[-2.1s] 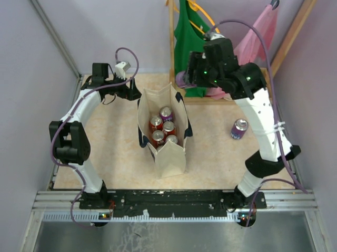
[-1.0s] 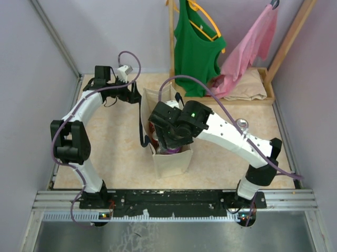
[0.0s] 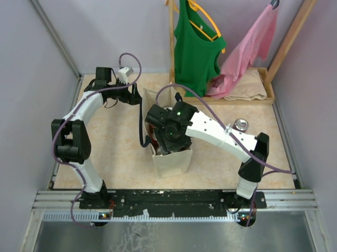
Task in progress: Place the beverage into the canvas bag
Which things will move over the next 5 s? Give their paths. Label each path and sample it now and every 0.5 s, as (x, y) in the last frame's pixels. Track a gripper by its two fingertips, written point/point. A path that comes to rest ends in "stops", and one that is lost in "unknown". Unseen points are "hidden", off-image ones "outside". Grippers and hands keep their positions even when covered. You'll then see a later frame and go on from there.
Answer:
robot's right gripper: (168, 154)/(182, 149) (170, 159)/(183, 153) (170, 160)/(183, 155) (173, 162)/(185, 157) (172, 161)/(184, 155) (172, 162)/(184, 157) (172, 163)/(183, 157) (169, 165)/(187, 156) (166, 159)/(184, 150) (168, 157)/(186, 147) (170, 157)/(188, 146)

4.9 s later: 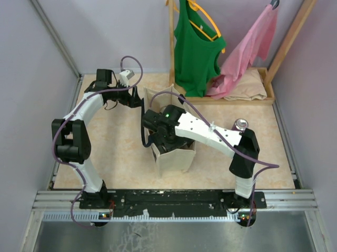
purple soda can: (239, 129) (239, 129) (239, 129) (239, 129) (239, 129) (239, 129) (239, 129) (239, 129) (239, 129) (230, 111) (218, 87)
robot's left gripper: (134, 100)/(144, 104) (134, 100)/(144, 104) (135, 100)/(144, 105) (135, 98)/(144, 103) (133, 92)/(142, 97) (130, 88)/(140, 92) (128, 88)/(138, 92) (127, 88)/(137, 92) (127, 90)/(138, 94) (110, 62)/(120, 63) (149, 70)/(146, 70)
robot's right gripper: (169, 157)/(187, 146) (171, 155)/(189, 144) (168, 147)/(187, 136) (165, 125)/(185, 116) (225, 99)/(248, 103) (238, 118)/(258, 123) (232, 118)/(250, 124) (231, 124)/(249, 130) (234, 128)/(247, 132) (230, 106)/(242, 112) (216, 86)/(223, 94)

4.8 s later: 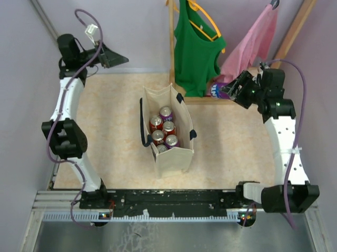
purple soda can: (222, 91) (212, 81) (211, 77) (210, 78) (208, 80) (206, 80) (205, 79) (204, 79) (204, 79) (205, 83) (203, 88)
robot's left gripper: (127, 59)/(128, 59) (166, 75)/(163, 76) (184, 75)/(182, 76) (197, 79)/(194, 81) (199, 78)/(197, 81) (201, 80)/(199, 82) (201, 77)/(198, 80) (201, 77)/(197, 79) (201, 77)/(197, 79) (201, 78)/(198, 81) (202, 80)/(198, 82)
robot's right gripper: (222, 90)/(231, 97) (214, 80)/(219, 88) (214, 76)/(218, 83) (213, 78)/(216, 85) (210, 80)/(213, 86) (208, 80)/(210, 86) (207, 80)/(209, 86) (207, 81)/(208, 86) (207, 81)/(208, 86) (206, 81)/(208, 88) (205, 84)/(208, 91)

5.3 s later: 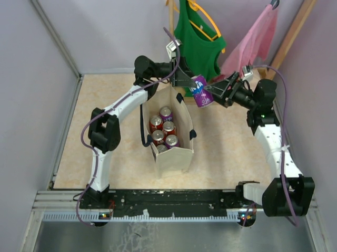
purple soda can: (201, 91) (200, 94) (199, 88) (184, 71) (152, 66) (124, 81) (124, 107) (124, 131) (125, 133) stops
robot's left gripper: (201, 82)/(198, 85) (200, 85)/(197, 88) (200, 83)/(199, 86) (185, 62)/(188, 70) (146, 53)/(153, 61) (117, 74)/(127, 79) (119, 112)/(129, 116) (119, 122)/(129, 127) (120, 126)/(129, 132) (120, 126)/(130, 134) (120, 122)/(128, 129)
robot's right gripper: (205, 87)/(209, 95) (205, 90)/(212, 98) (206, 92)/(213, 100) (207, 93)/(215, 102) (207, 94)/(216, 103) (206, 94)/(215, 103) (206, 91)/(215, 100) (206, 90)/(215, 99) (205, 90)/(215, 99) (205, 90)/(214, 99) (205, 93)/(214, 102)

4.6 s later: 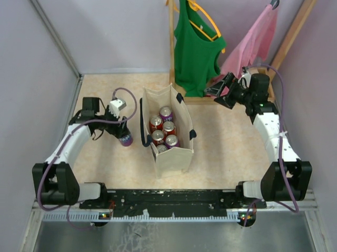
robot's left gripper: (120, 125)/(130, 132) (119, 123)/(127, 130) (117, 125)/(127, 131) (118, 123)/(129, 130) (118, 129)/(129, 136) (119, 131)/(128, 137) (119, 129)/(130, 136) (108, 109)/(122, 114) (89, 113)/(102, 110) (88, 115)/(101, 111) (88, 119)/(101, 114)
robot's right gripper: (205, 90)/(214, 99) (205, 95)/(215, 104) (206, 99)/(217, 109) (206, 101)/(217, 111) (206, 102)/(218, 112) (206, 103)/(218, 113) (208, 101)/(219, 111) (189, 68)/(207, 70) (122, 79)/(138, 65) (107, 113)/(119, 97) (115, 135)/(125, 121)

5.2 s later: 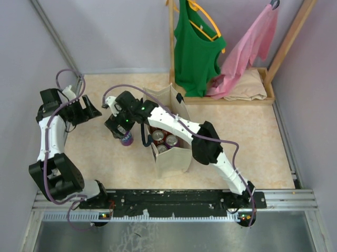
purple soda can: (124, 136) (124, 136) (124, 131) (132, 103) (151, 82) (159, 122) (160, 142) (159, 148) (160, 152) hidden hidden
robot's left gripper: (88, 119)/(101, 114) (89, 118)/(102, 113) (90, 118)/(102, 113) (92, 118)/(103, 112) (102, 108)/(113, 105) (118, 99)/(129, 99) (125, 99)/(135, 99) (127, 99)/(137, 100) (128, 102)/(138, 103) stops
robot's right gripper: (115, 138)/(124, 124) (118, 141)/(126, 129) (119, 138)/(125, 129) (116, 106)/(125, 97) (156, 69)/(170, 64) (151, 125)/(163, 118) (151, 142)/(163, 135) (151, 149)/(163, 142) (152, 154)/(164, 147) (154, 157)/(165, 151) (153, 157)/(164, 150)

